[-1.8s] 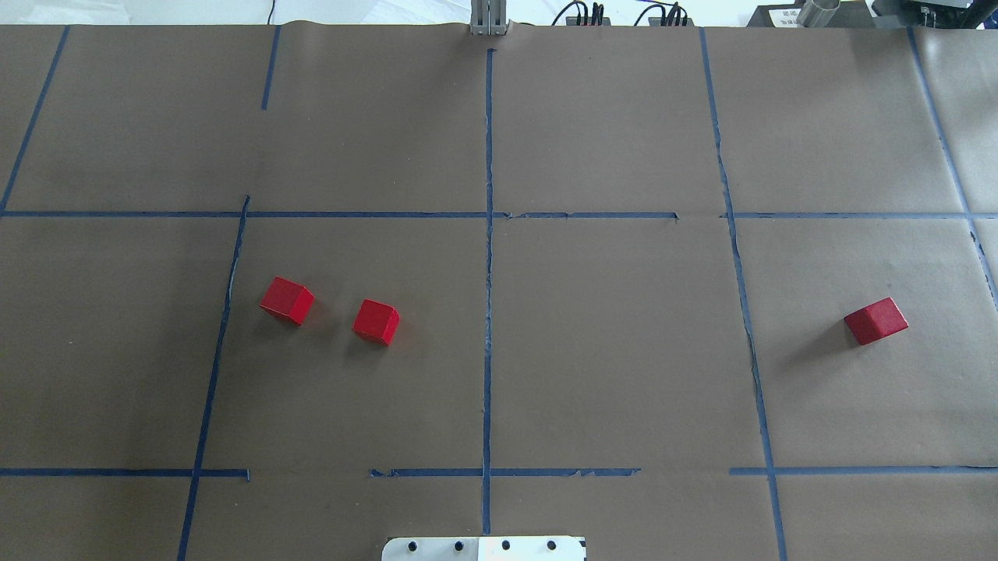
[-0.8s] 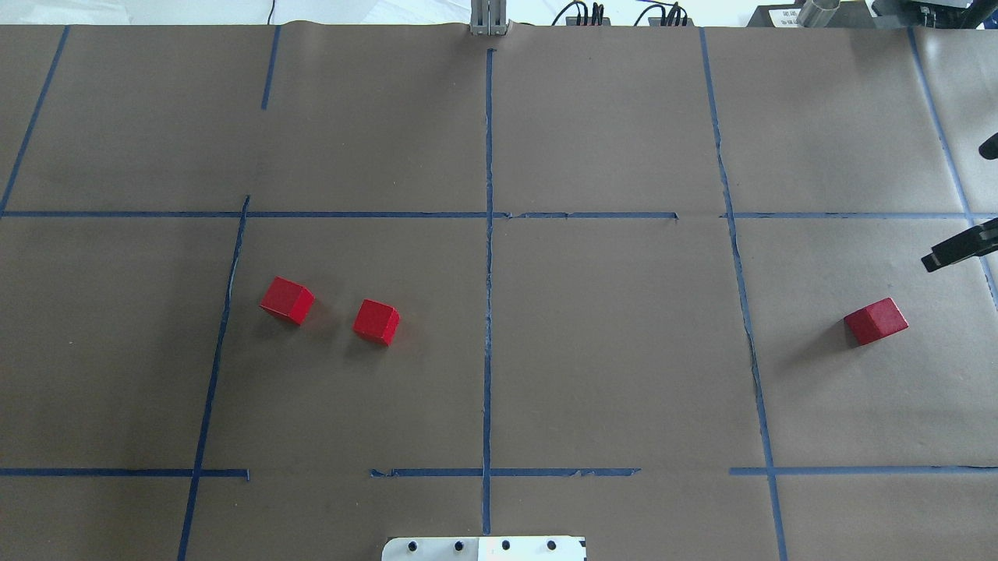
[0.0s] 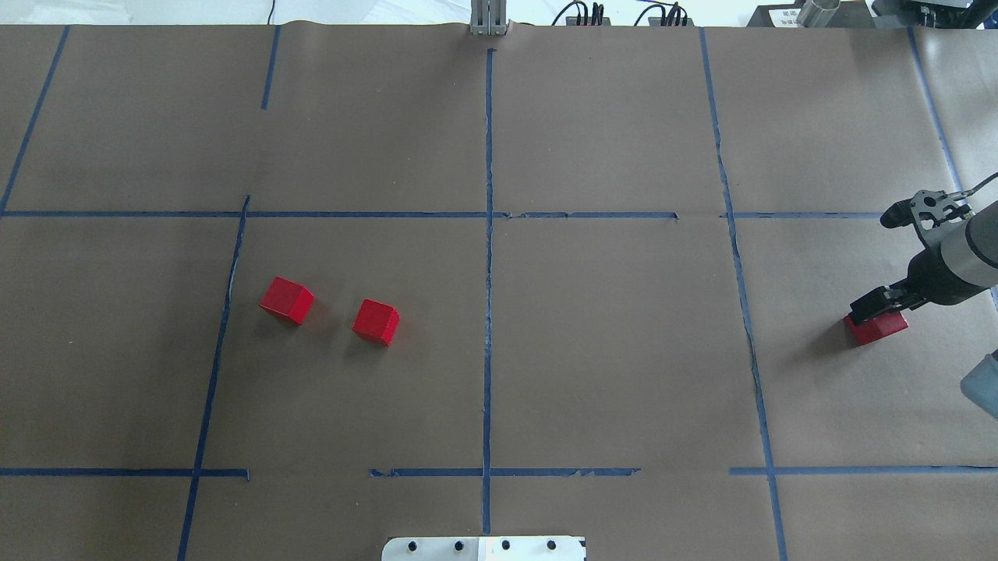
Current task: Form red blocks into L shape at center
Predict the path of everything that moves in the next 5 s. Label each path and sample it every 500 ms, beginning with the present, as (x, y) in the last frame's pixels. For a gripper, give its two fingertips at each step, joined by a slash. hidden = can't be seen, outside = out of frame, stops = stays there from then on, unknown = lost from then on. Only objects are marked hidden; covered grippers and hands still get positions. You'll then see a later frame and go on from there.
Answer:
red block: (876, 321) (875, 321) (864, 314) (811, 278) (654, 279) (529, 297) (485, 314) (484, 321) stops
robot's right gripper: (852, 322)/(902, 307) (848, 339)/(897, 323) (849, 337)/(881, 326) (783, 298)/(816, 291) (633, 292)/(668, 290) (509, 311)/(544, 311) (467, 327)/(501, 327) (467, 335)/(500, 335) (467, 341)/(501, 341) (455, 336)/(508, 336) (474, 249)/(535, 253)

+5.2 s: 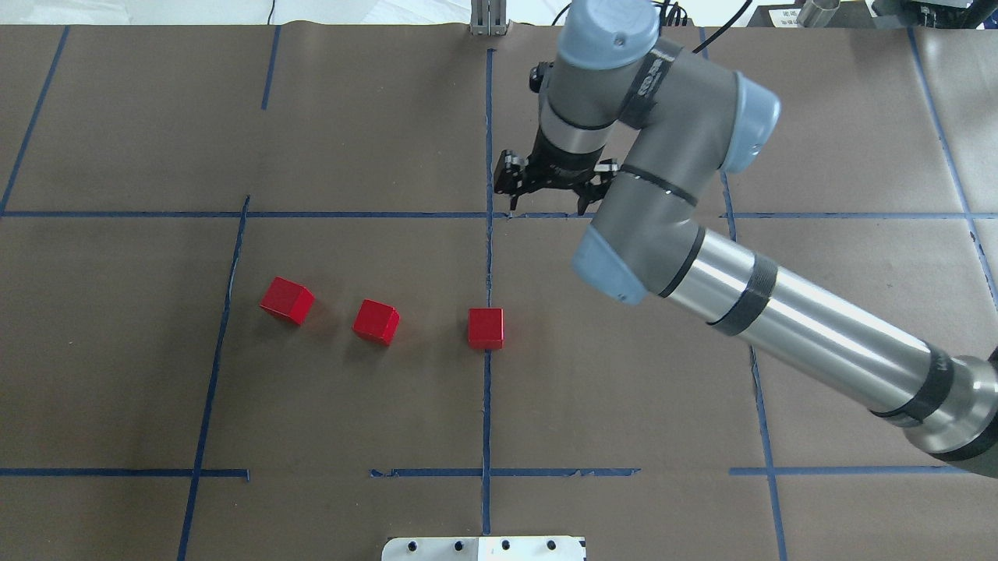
red block: (376, 321) (376, 321) (376, 321) (376, 321) (376, 321) (376, 321) (376, 321) (376, 321) (376, 321) (376, 315) (424, 284)
robot's left gripper: outside outside outside outside (109, 210)/(166, 227) (285, 269)/(346, 281) (342, 291)/(400, 302) (350, 307)/(406, 318) (350, 313)/(403, 323) (367, 311)/(399, 317) (411, 282)/(443, 284)
robot's right gripper: (515, 208)/(577, 213) (683, 146)/(741, 142) (890, 175)/(944, 160) outside outside stops

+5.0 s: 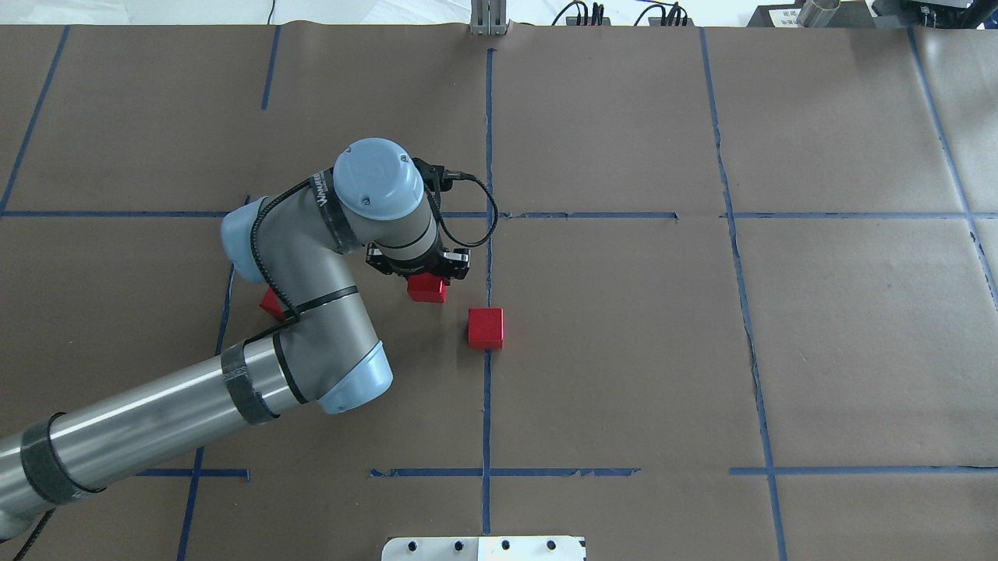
red block: (427, 282) (460, 281) (482, 283) (484, 289) stops
robot's left gripper: (414, 281)/(446, 283) (456, 271)/(488, 271) (470, 284)/(503, 283) (470, 289)/(503, 289) (470, 293)/(503, 293) (473, 296)/(505, 296) (472, 296)/(505, 297) (472, 297)/(505, 298) (461, 294)/(517, 295) (439, 261)/(498, 261) (331, 239)/(389, 248)

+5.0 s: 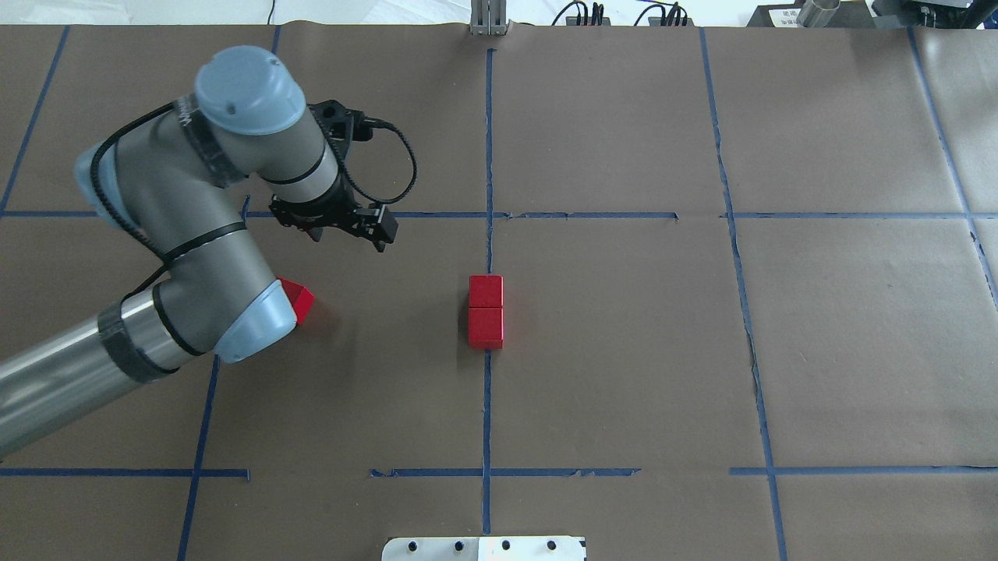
red block: (287, 301) (287, 301) (287, 301) (287, 301) (290, 302) (300, 297) (307, 273) (355, 271) (401, 267) (429, 272) (445, 277)
robot's left gripper: (325, 240)/(383, 249) (266, 260)/(321, 274) (266, 273)/(320, 287) (273, 288)/(326, 301) (281, 300)/(325, 311) (292, 296)/(324, 304) (294, 276)/(331, 273) (338, 284)/(363, 257) (398, 289)/(405, 256) (426, 294)/(430, 262) (443, 300)/(445, 268)

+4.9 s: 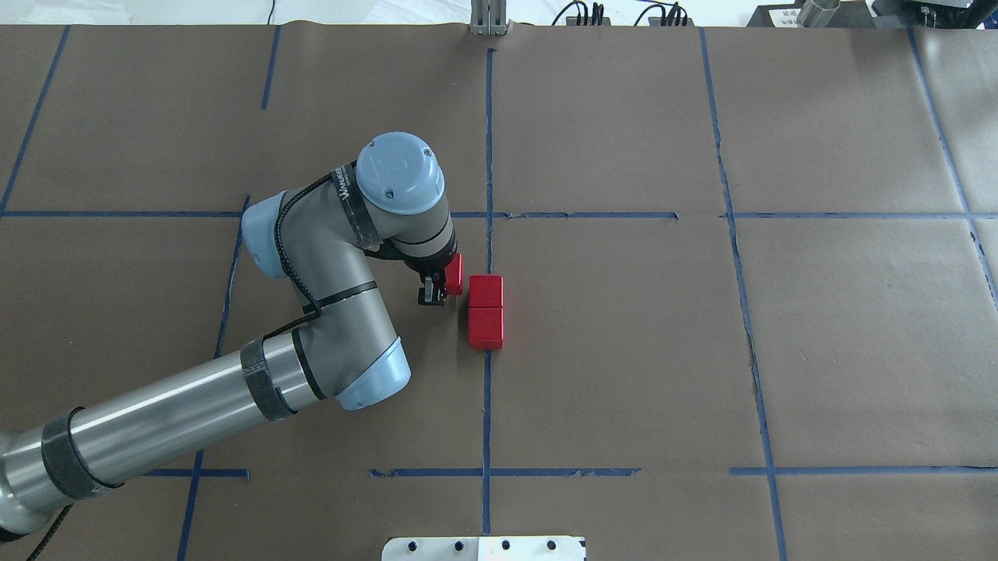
red block: (444, 274) (447, 284) (449, 291) stops
robot's left gripper: (441, 297)/(443, 265) (445, 308)/(446, 275) (448, 315)/(449, 283) (448, 318)/(448, 285) (448, 321)/(447, 289) (449, 318)/(449, 286) (448, 316)/(448, 284) (451, 321)/(451, 289) (450, 323)/(451, 291) (449, 325)/(450, 280) (443, 318)/(447, 262)

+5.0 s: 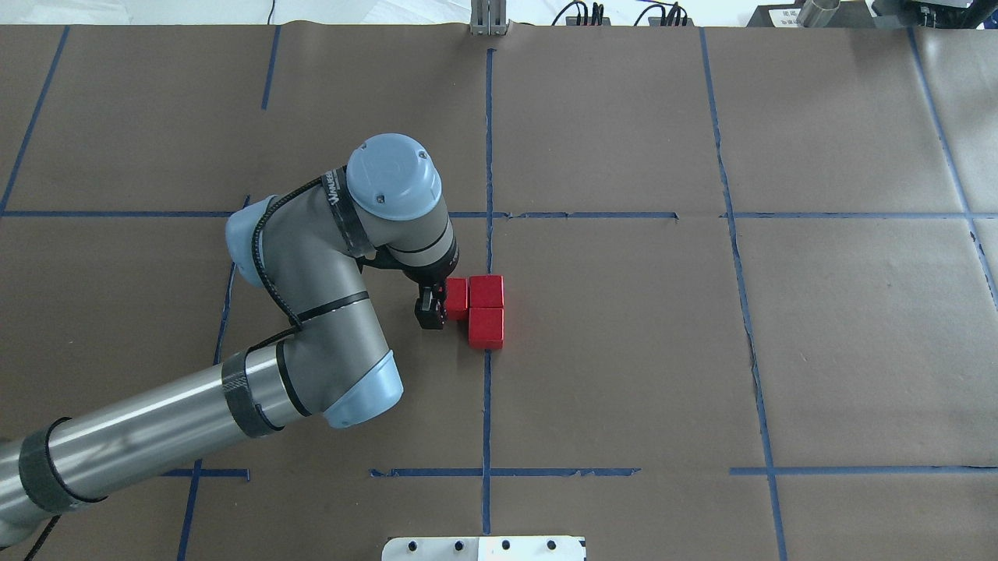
robot's left gripper: (441, 318)/(446, 261) (370, 292)/(397, 236) (230, 259)/(289, 226) (4, 202)/(73, 205) outside outside outside stops

